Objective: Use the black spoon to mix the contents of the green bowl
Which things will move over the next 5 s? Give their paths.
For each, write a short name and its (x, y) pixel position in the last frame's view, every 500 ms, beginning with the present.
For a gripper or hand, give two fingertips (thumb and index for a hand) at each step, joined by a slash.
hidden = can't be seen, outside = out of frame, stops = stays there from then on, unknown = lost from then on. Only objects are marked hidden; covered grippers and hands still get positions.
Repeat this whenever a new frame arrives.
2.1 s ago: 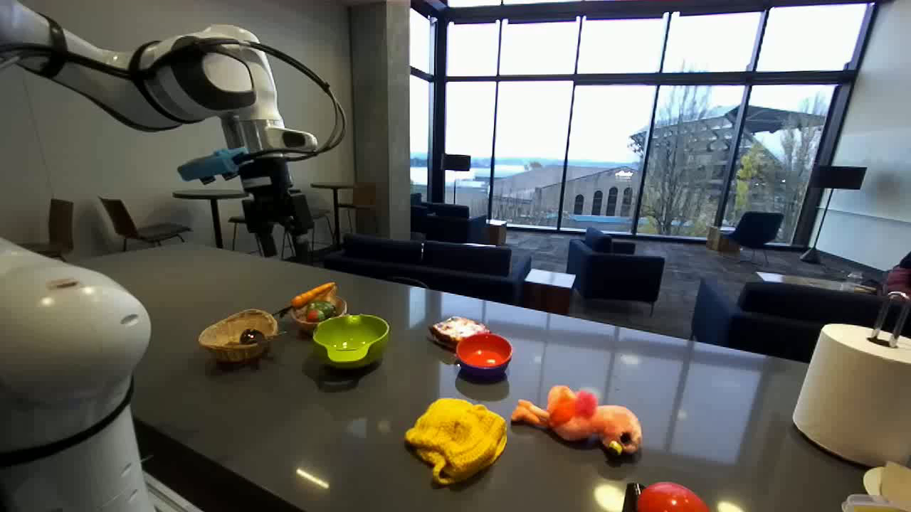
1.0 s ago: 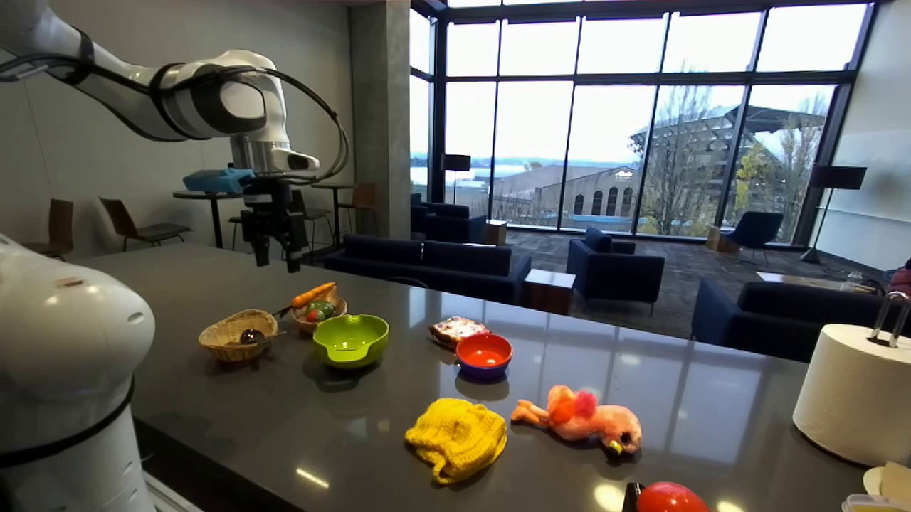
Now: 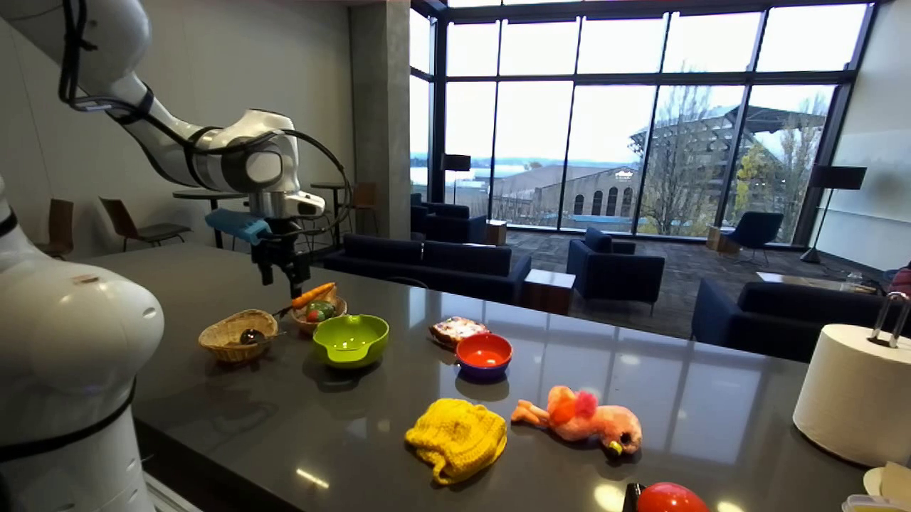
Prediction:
gripper: (296, 298)/(269, 285) (293, 316)/(269, 300) (294, 332)/(271, 313) (286, 347)/(263, 325) (288, 354)/(263, 332) (291, 354)/(266, 332) (287, 352)/(264, 328) (274, 353)/(251, 327) stops

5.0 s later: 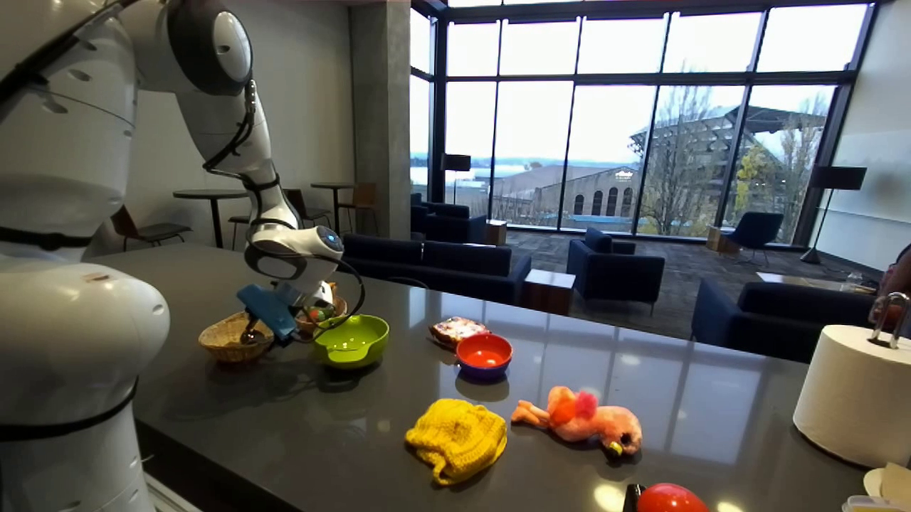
black spoon: (263, 327) (263, 327) (263, 327) (263, 327) (263, 327) (264, 328) (269, 326) (273, 322) (276, 318) (282, 302) (304, 291)
round red fruit: hidden (857, 313) (822, 315) (795, 332) (796, 335) (791, 340) (786, 340) (783, 338) (780, 335) (735, 305) (855, 260)
white paper towel sheet: hidden hidden hidden hidden hidden hidden hidden hidden hidden (791, 341) (806, 368)
hand on the left: outside (859, 303)/(853, 322) (820, 305)/(819, 327) (787, 323)/(795, 346) (789, 326)/(799, 351) (782, 332)/(794, 356) (775, 334)/(789, 357) (771, 331)/(786, 354) (769, 326)/(783, 350) (718, 297)/(734, 319) (854, 245)/(879, 268)
hand on the right: outside outside outside (868, 325)/(876, 334) (859, 321)/(868, 332) (857, 326)/(867, 336) (865, 326)/(873, 337) outside outside (779, 280)/(790, 290) (880, 263)/(867, 282)
gripper: (269, 348)/(249, 329) (262, 342)/(257, 337) (265, 344)/(259, 338) (274, 353)/(256, 335) (270, 360)/(246, 334) (260, 359)/(244, 340) (263, 349)/(259, 345) (261, 341)/(260, 340) (257, 324)/(256, 323) (261, 303)/(259, 302) (286, 291)/(285, 291)

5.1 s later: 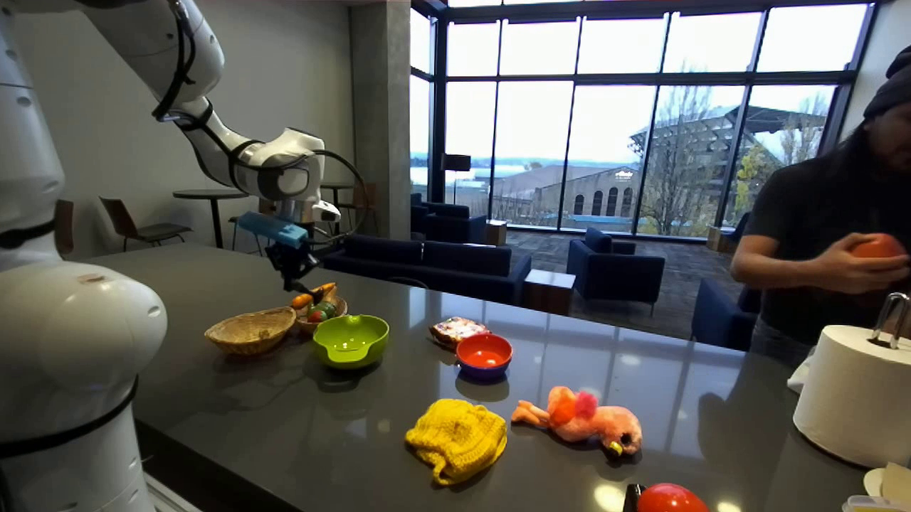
black spoon: (307, 290) (334, 286) (344, 295) (350, 311) (353, 326) (356, 331) (352, 332) (342, 333) (349, 332) stops
white paper towel sheet: (809, 373) hidden hidden (907, 259) hidden hidden hidden hidden hidden hidden hidden
hand on the left: (878, 238)/(905, 260) (900, 314)/(904, 331) (905, 287)/(907, 302) (905, 256)/(910, 267) (905, 257)/(910, 268) outside outside outside outside outside outside
gripper: (290, 290)/(289, 290) (316, 282)/(314, 282) (325, 286)/(324, 286) (331, 299)/(329, 299) (333, 314)/(331, 313) (344, 317)/(342, 317) (344, 318)/(342, 318) (330, 315)/(328, 315) (333, 311)/(332, 311) (354, 313)/(352, 314) (345, 315)/(343, 315)

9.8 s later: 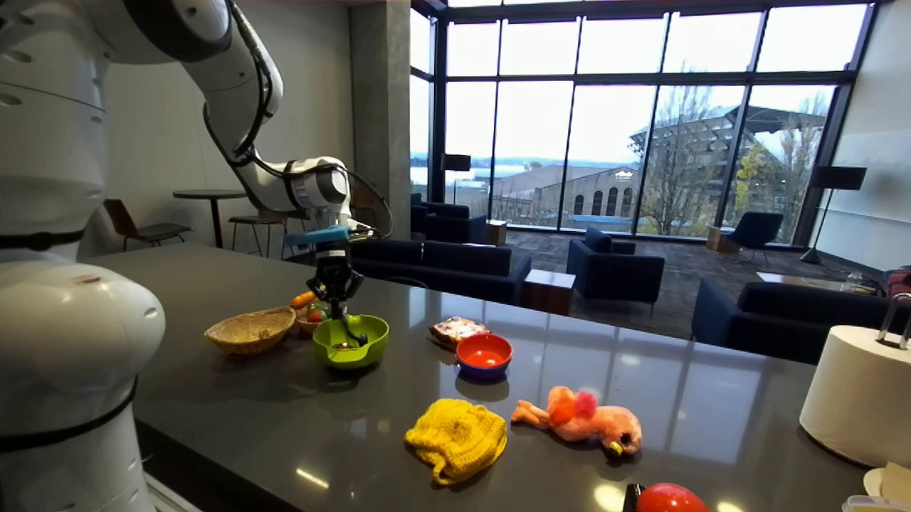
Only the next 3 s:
gripper: (339, 319)/(337, 320) (346, 318)/(329, 319) (346, 303)/(312, 306) (326, 288)/(293, 291) (313, 284)/(282, 284) (320, 273)/(288, 272) (329, 274)/(290, 272)

